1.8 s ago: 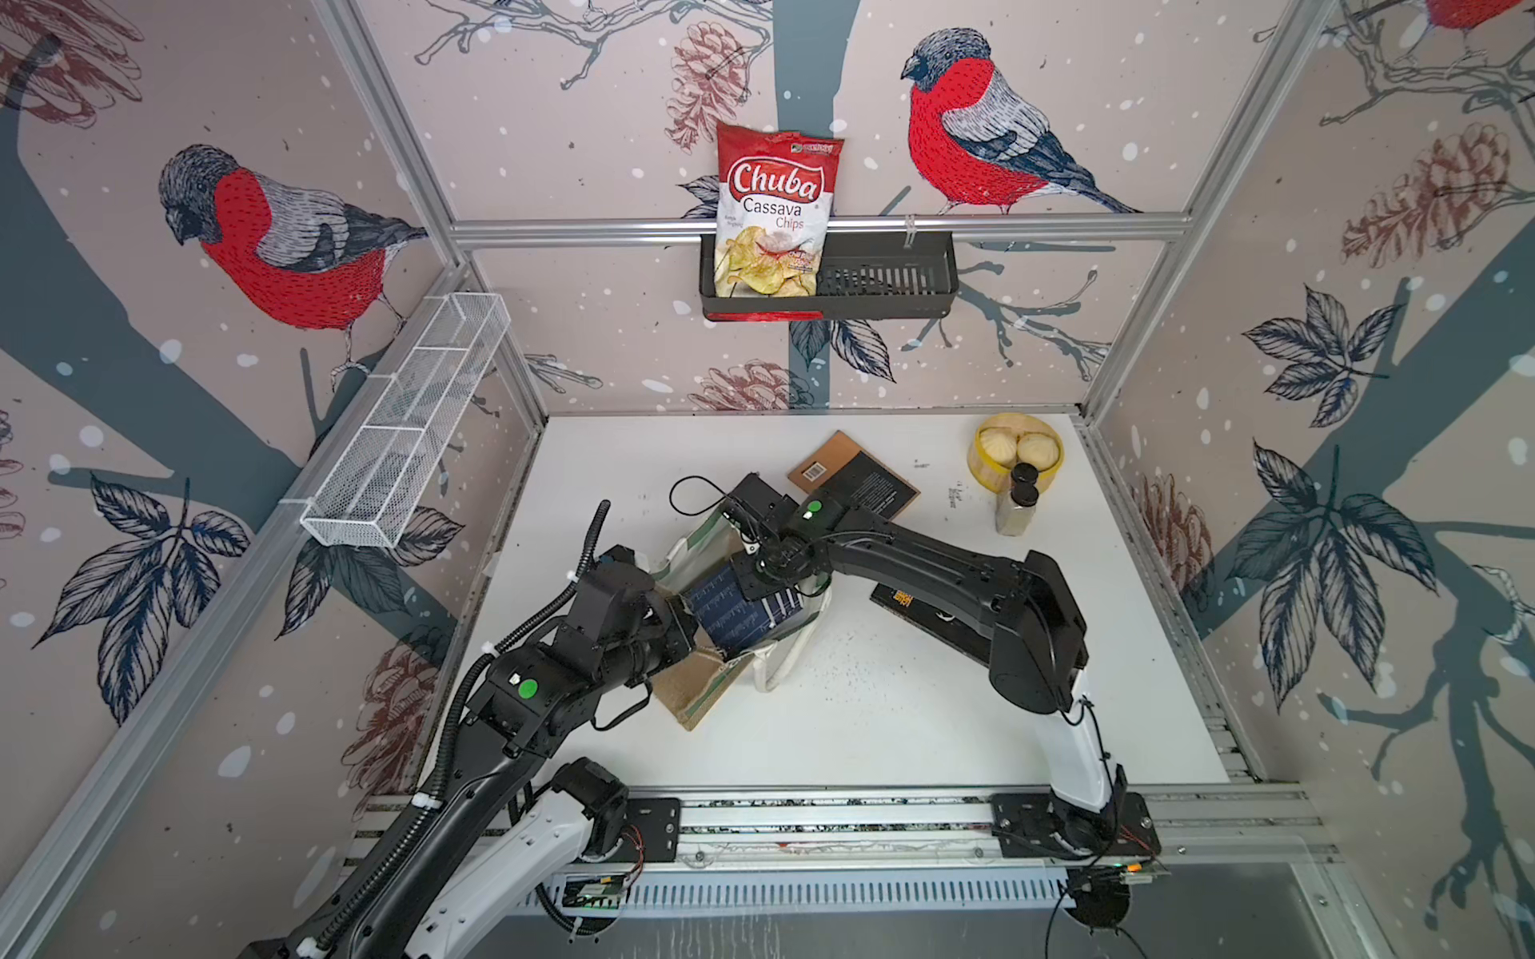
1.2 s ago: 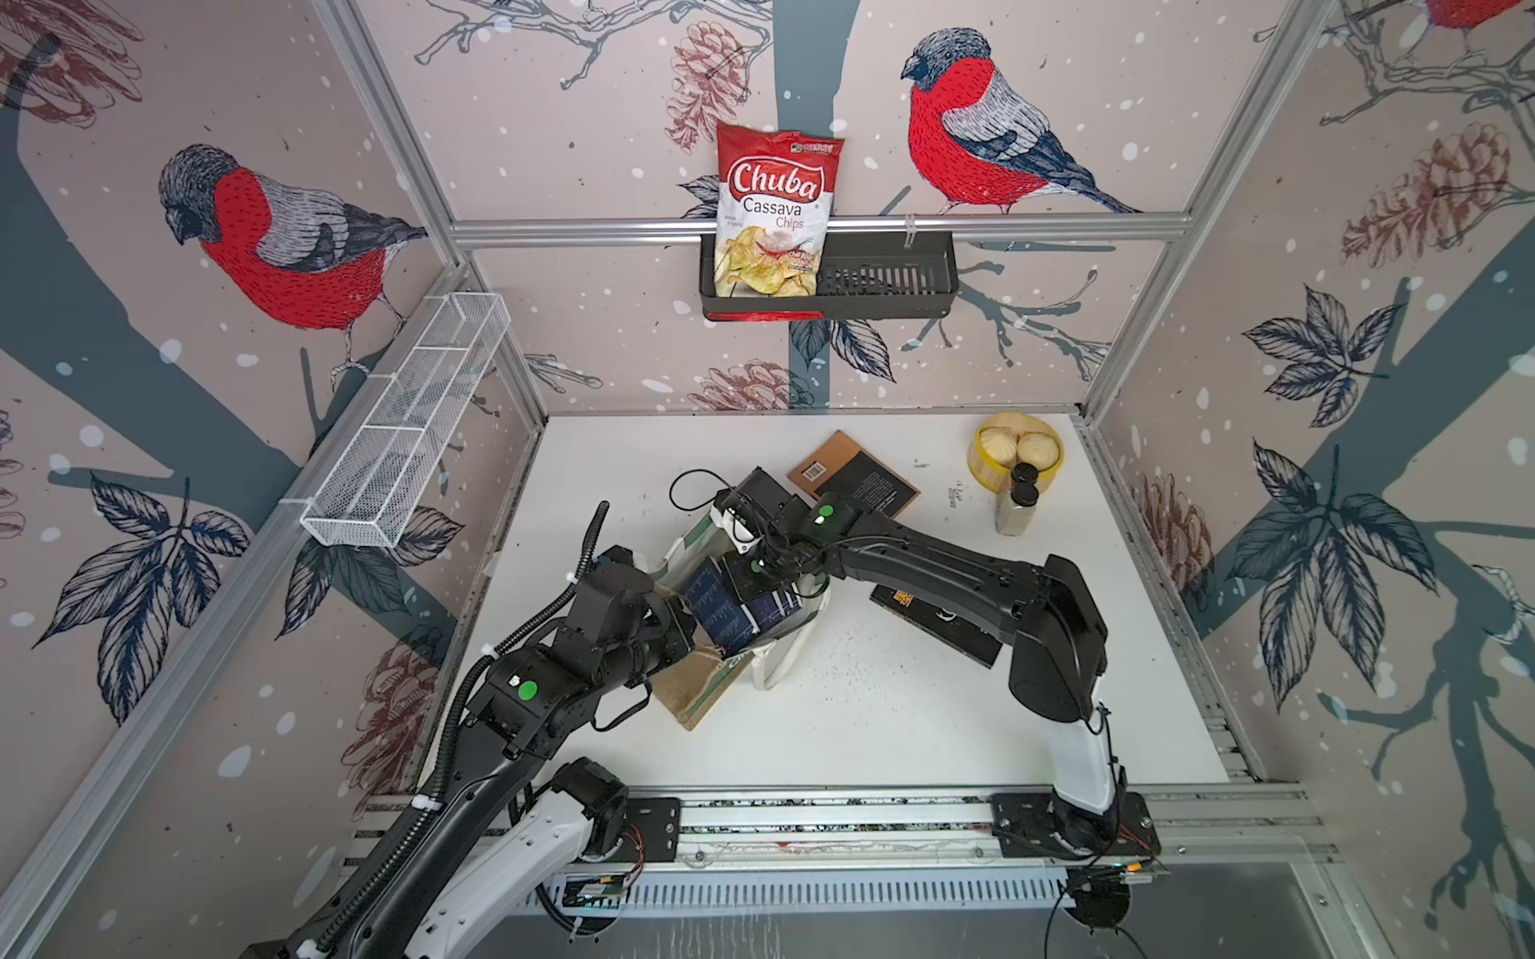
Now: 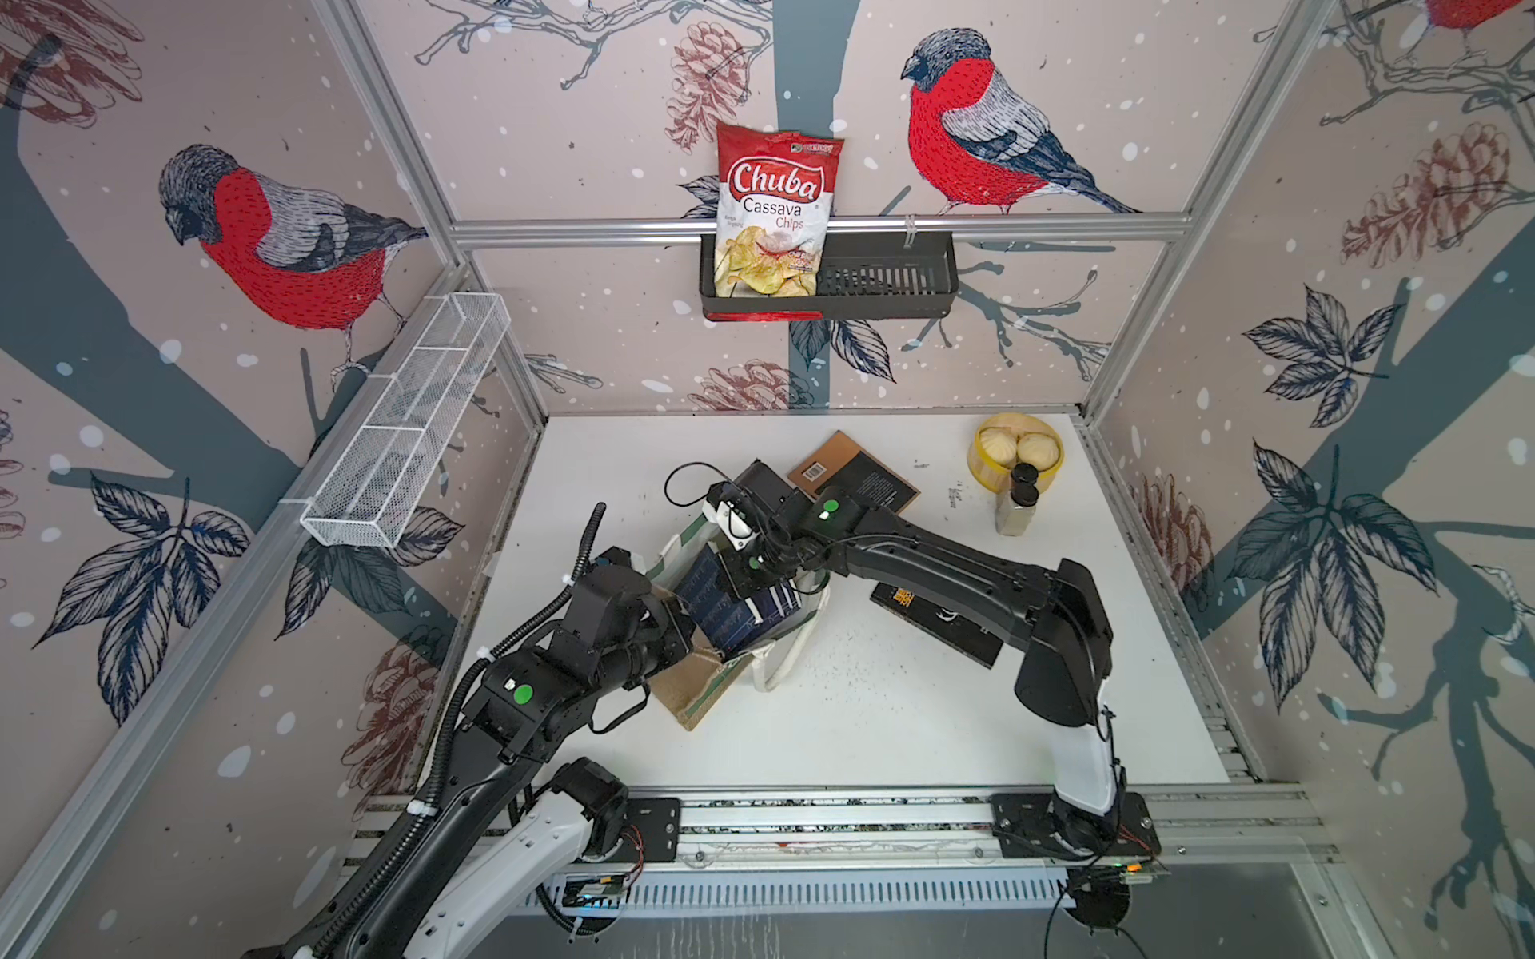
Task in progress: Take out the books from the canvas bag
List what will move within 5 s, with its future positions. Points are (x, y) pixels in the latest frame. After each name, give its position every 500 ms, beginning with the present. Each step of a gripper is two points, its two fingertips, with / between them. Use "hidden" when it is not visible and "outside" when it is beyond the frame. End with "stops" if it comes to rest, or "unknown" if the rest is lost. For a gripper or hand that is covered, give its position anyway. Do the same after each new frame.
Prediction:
blue book with white text: (734, 597) (741, 571) (820, 489) (871, 446) (808, 458) (724, 468) stops
robot's right gripper: (719, 584)/(724, 582) (765, 533)/(770, 531) (851, 470)/(856, 471) (910, 437)/(914, 439) (833, 451)/(836, 453) (759, 468)/(762, 470) (748, 456)/(775, 470) (815, 422)/(851, 432) (806, 510)/(837, 503) (759, 597)/(789, 583) (752, 611)/(781, 597)

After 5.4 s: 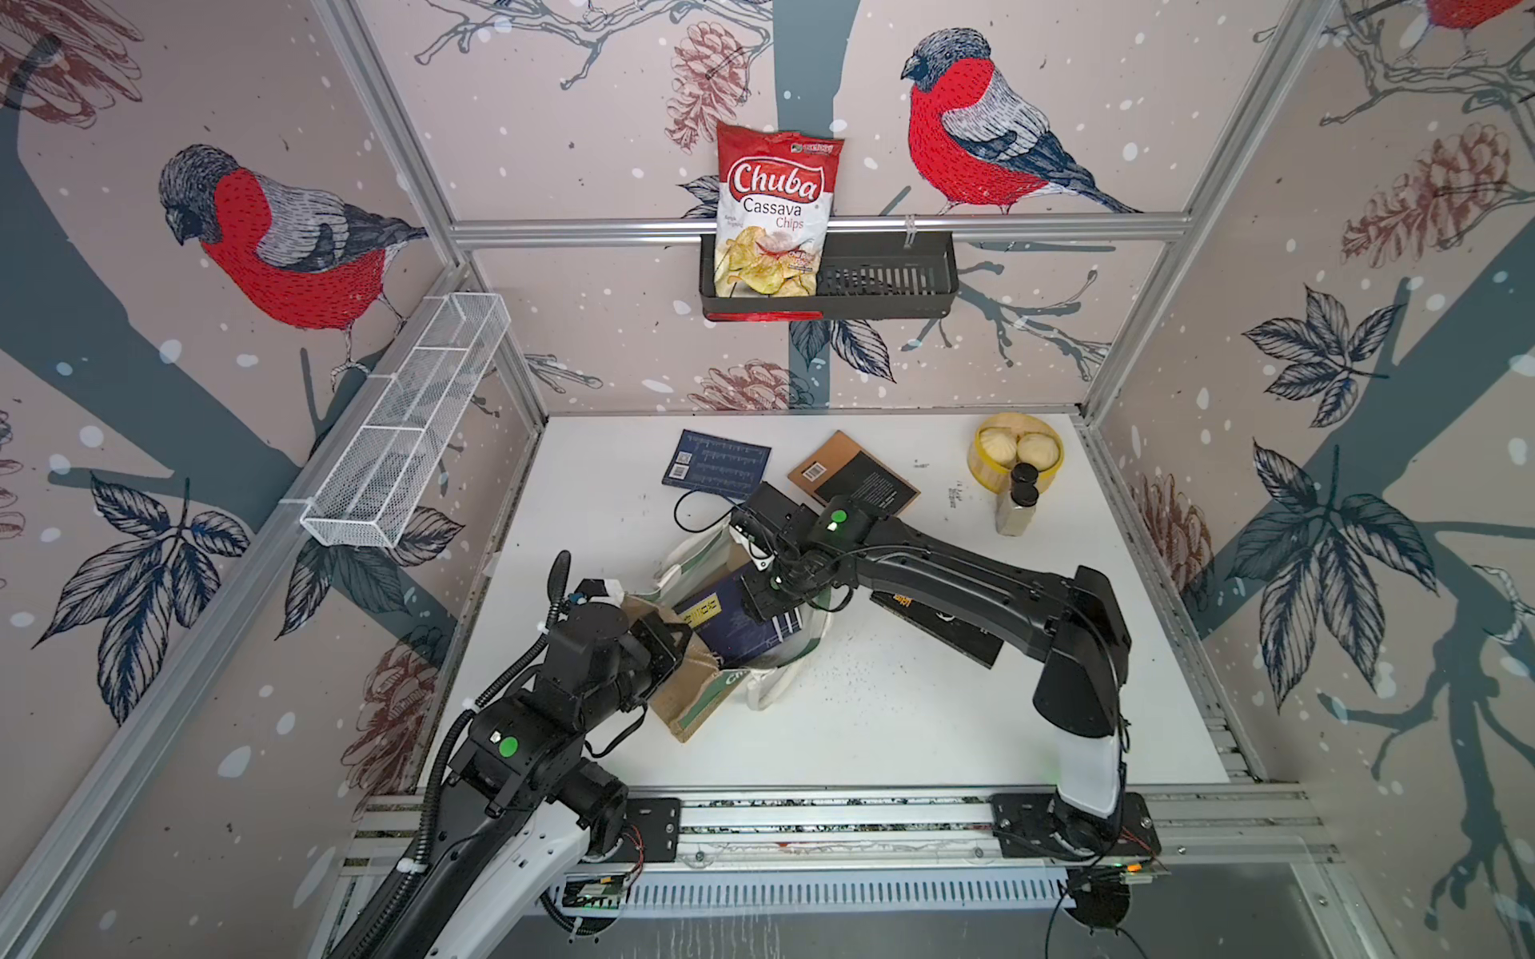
canvas bag: (729, 623) (729, 624) (729, 625) (729, 621) (729, 621) (727, 619) (725, 619) (715, 611) (673, 633) (672, 621) (712, 599)
navy book with yellow label: (734, 619) (734, 619) (730, 619) (724, 614) (780, 558) (856, 523) (887, 536) (878, 575) (827, 644) (811, 667) (814, 671)
navy book with yellow label: (741, 619) (741, 619) (741, 620) (739, 619) (737, 615) (735, 612) (732, 611) (724, 609) (685, 625) (681, 613) (707, 595)
navy book with yellow label: (746, 619) (746, 619) (746, 620) (746, 619) (744, 615) (742, 612) (740, 611) (732, 609) (692, 625) (688, 613) (712, 598)
robot's left gripper: (690, 632)/(690, 631) (689, 632)/(690, 631) (689, 632)/(690, 632) (689, 632)/(690, 631) (682, 633)/(683, 632) (682, 630)/(683, 629) (677, 628)/(678, 628) (659, 628)/(660, 627) (606, 657)/(606, 656) (621, 632)/(622, 631) (670, 565)/(670, 565)
robot's right gripper: (745, 609)/(774, 594) (746, 621)/(773, 608) (738, 624)/(750, 619) (745, 603)/(746, 602) (811, 537)/(813, 537) (915, 494)/(916, 494) (960, 523)/(960, 524) (935, 554)/(935, 554) (875, 566)/(880, 569) (832, 599)/(862, 600) (829, 523)/(859, 524)

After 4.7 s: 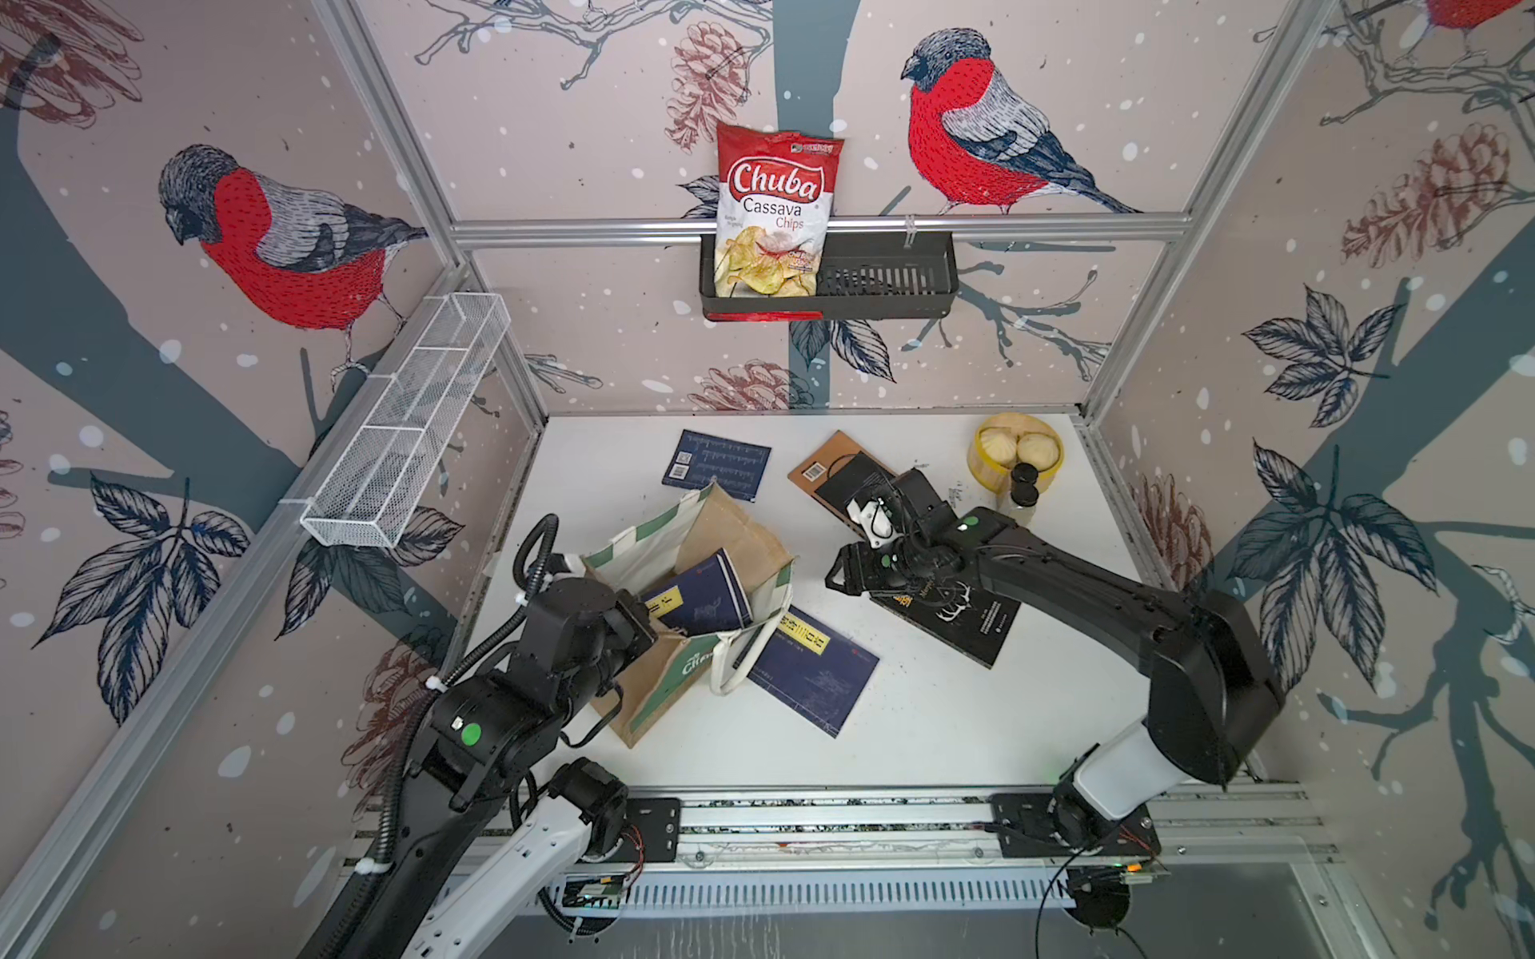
canvas bag: (679, 611) (729, 592) (722, 609) (719, 603) stops
navy book with yellow label: (686, 604) (717, 590) (717, 597) stops
robot's left gripper: (644, 607)/(645, 606) (679, 581)/(680, 581) (678, 625)/(679, 625) (682, 626)/(683, 625) stops
robot's right gripper: (827, 583)/(857, 583) (812, 519)/(844, 518) (748, 614)/(780, 602) (743, 616)/(775, 606) (731, 614)/(747, 608) (718, 604)/(730, 600) stops

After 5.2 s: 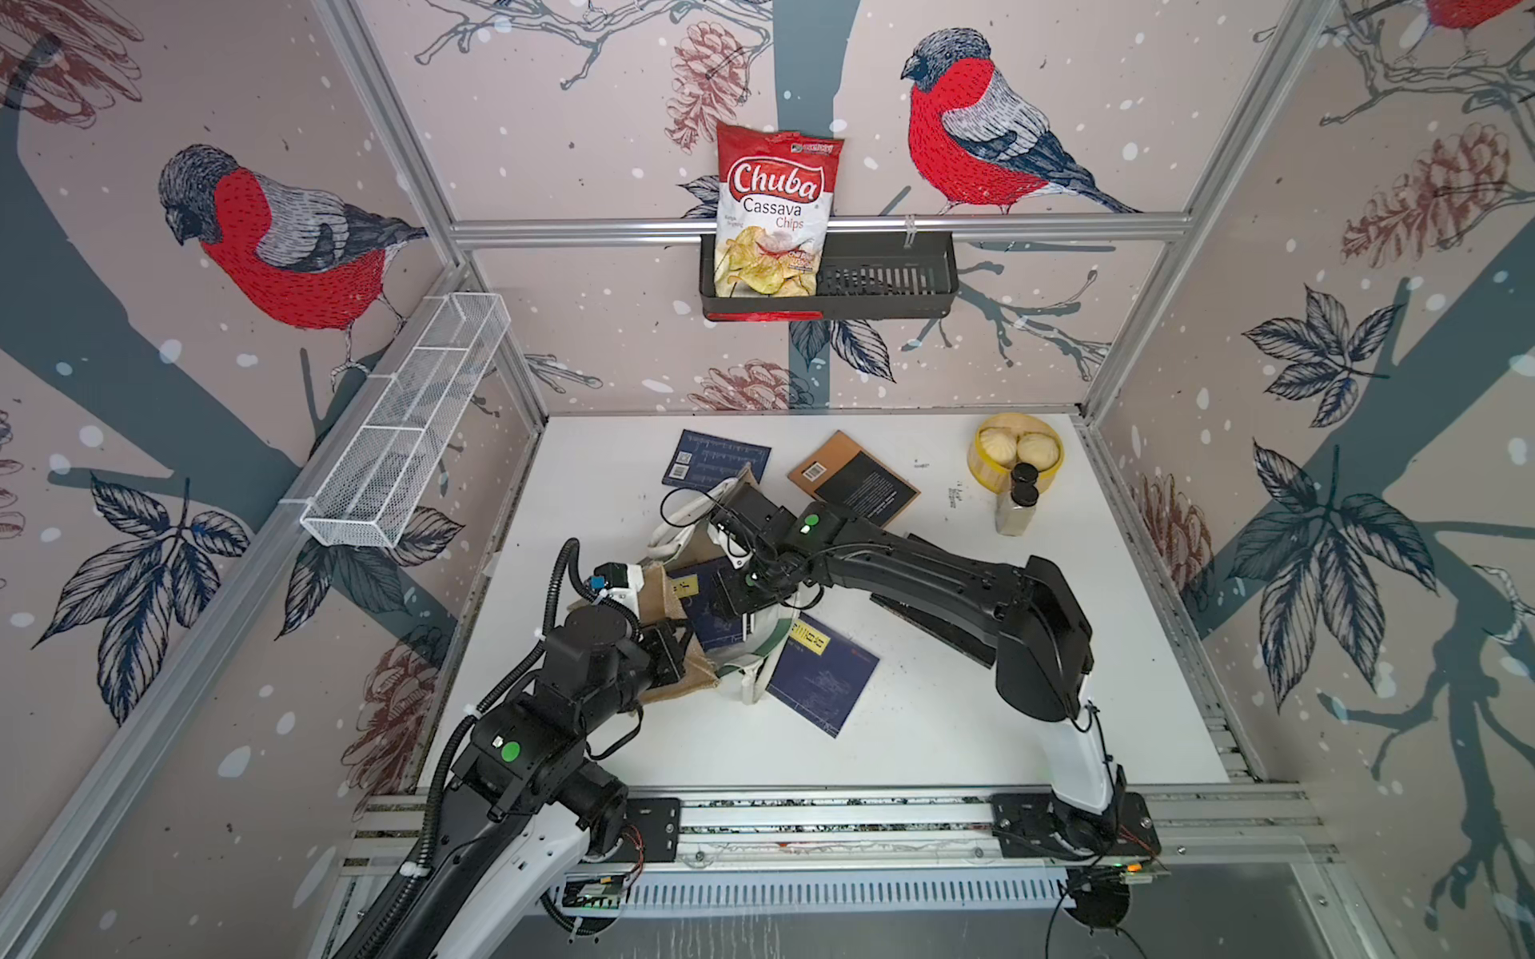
canvas bag: (715, 592) (715, 592) (693, 599) (671, 605) (669, 614) (696, 601) (712, 599) (720, 596) (728, 592) (735, 588) (745, 591)
navy book with yellow label: (710, 602) (710, 602) (704, 606) (699, 610) (690, 608) (708, 603) (724, 602) (730, 595) (734, 586) (738, 577) (748, 583)
navy book with yellow label: hidden hidden hidden hidden hidden (717, 604) (729, 604) (735, 599) (739, 593) (743, 586) (753, 591)
robot's left gripper: (692, 624)/(693, 624) (692, 625)/(693, 624) (693, 625)/(694, 625) (691, 630)/(692, 629) (692, 631)/(693, 631) (698, 630)/(699, 630) (706, 628)/(707, 628) (711, 628)/(712, 628) (711, 627)/(712, 627) (712, 624)/(713, 625) (726, 609)/(727, 609)
robot's right gripper: (712, 610)/(743, 598) (712, 615)/(744, 603) (697, 616)/(721, 606) (682, 626)/(706, 617) (692, 625)/(693, 625) (737, 598)/(738, 598) (730, 610)/(759, 605) (726, 611)/(753, 611) (723, 598)/(730, 598) (754, 576)/(761, 576) (791, 579)/(799, 579)

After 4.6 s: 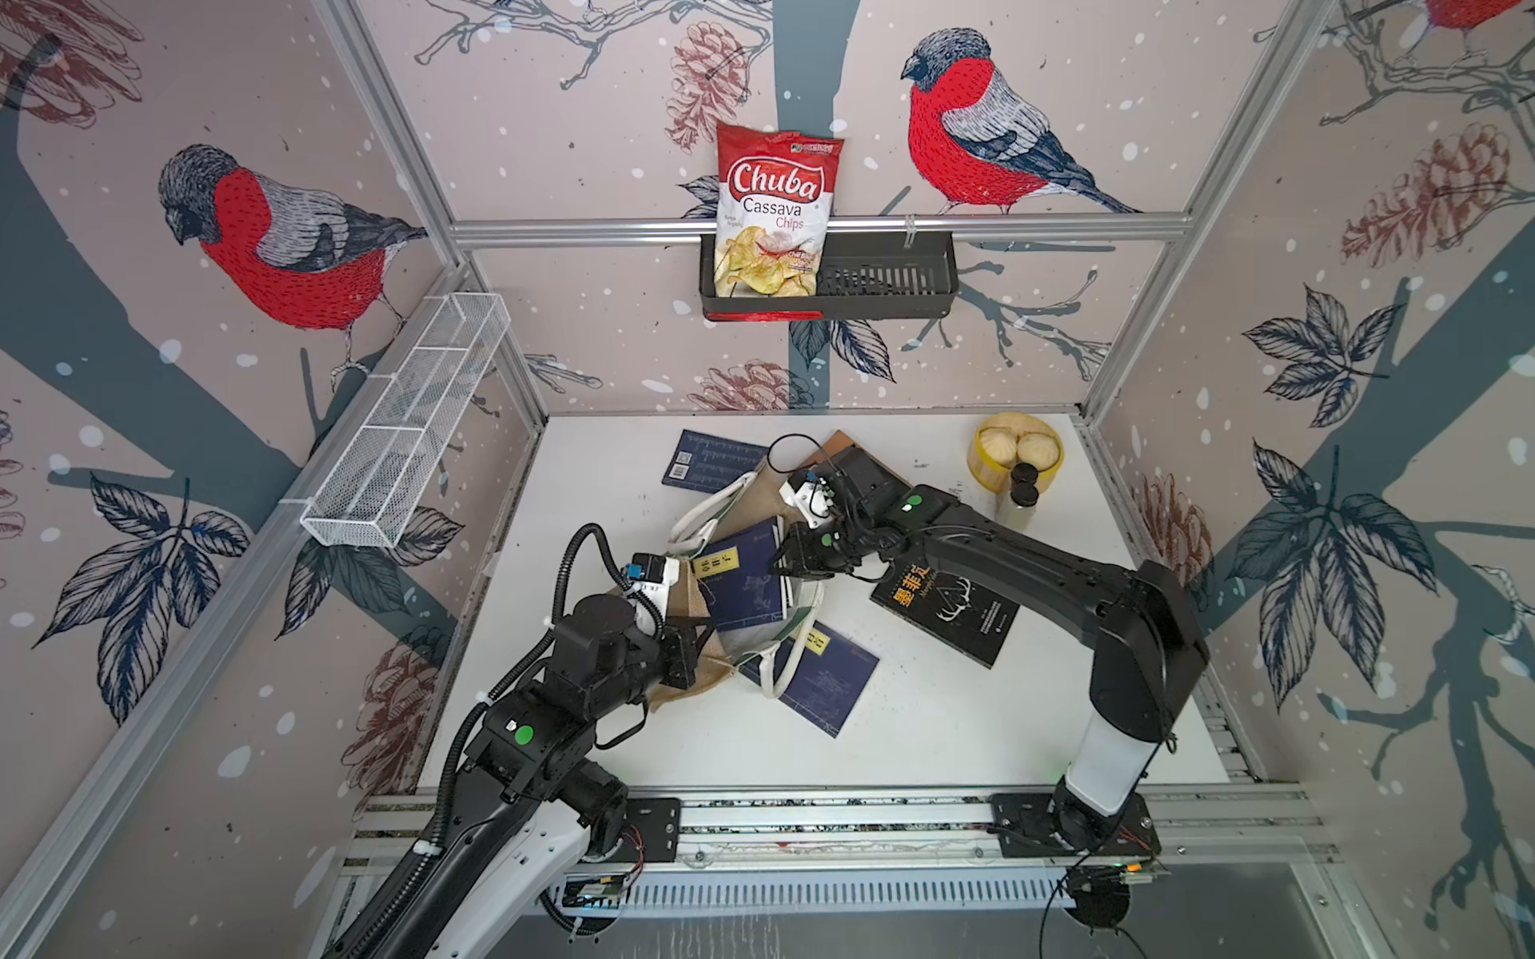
navy book with yellow label: (739, 575) (751, 585) (763, 594) (770, 599) (766, 597) (754, 603) (747, 604) (749, 603) (759, 577) (777, 571) (780, 581)
navy book with yellow label: (744, 585) (756, 592) (768, 600) (775, 604) (771, 602) (760, 606) (756, 607) (756, 607) (756, 595) (768, 586) (775, 588)
robot's right gripper: (768, 570)/(775, 570) (795, 582)/(802, 583) (811, 602)/(838, 602) (780, 587)/(813, 582) (766, 569)/(799, 559) (761, 586)/(787, 579) (737, 594)/(753, 595) (742, 606)/(750, 606) (765, 571)/(766, 571) (811, 566)/(812, 566) (814, 584)/(815, 584)

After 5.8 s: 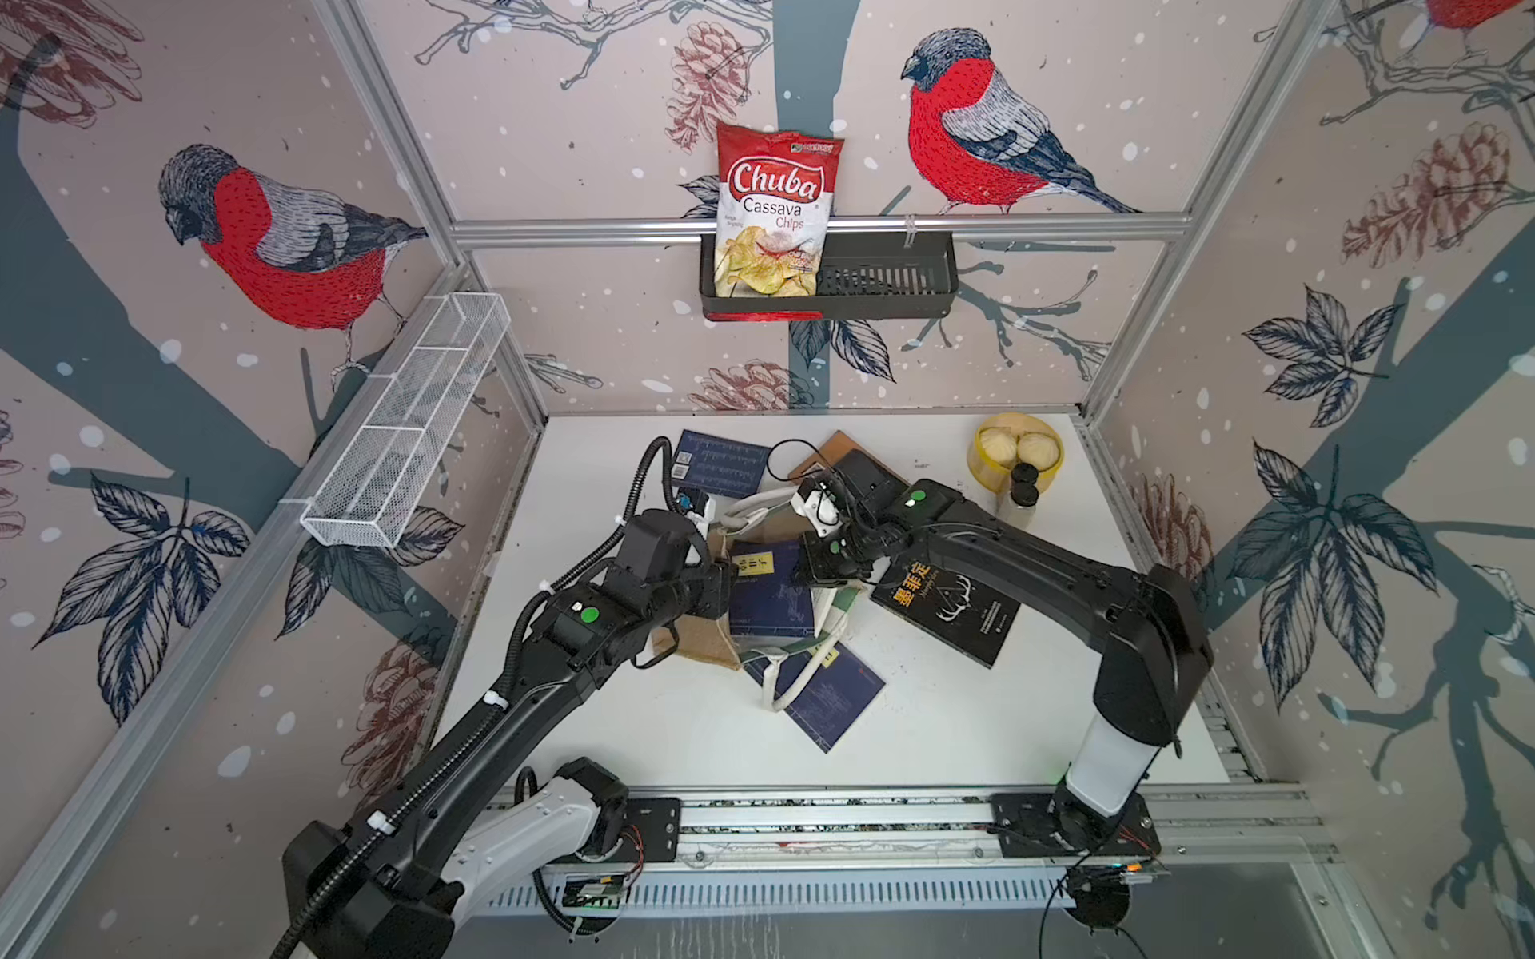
navy book with yellow label: (770, 590) (786, 599) (798, 607) (795, 608) (791, 608) (784, 604) (777, 593) (811, 585) (791, 594) (759, 595) (772, 599)
robot's left gripper: (704, 564)/(736, 570) (714, 566)/(715, 566) (719, 569)/(720, 569) (728, 571)/(729, 571) (733, 574)/(734, 574) (732, 573)/(733, 573) (731, 572)/(732, 572) (706, 570)/(707, 570) (713, 573)/(714, 573) (725, 575)/(726, 575) (728, 575)/(729, 575)
robot's right gripper: (791, 581)/(792, 581) (807, 581)/(808, 581) (834, 601)/(848, 602) (838, 582)/(876, 587) (836, 603)/(873, 616) (832, 592)/(838, 594) (809, 565)/(815, 566) (854, 560)/(860, 561) (831, 582)/(837, 582) (800, 573)/(834, 570) (872, 562)/(915, 571)

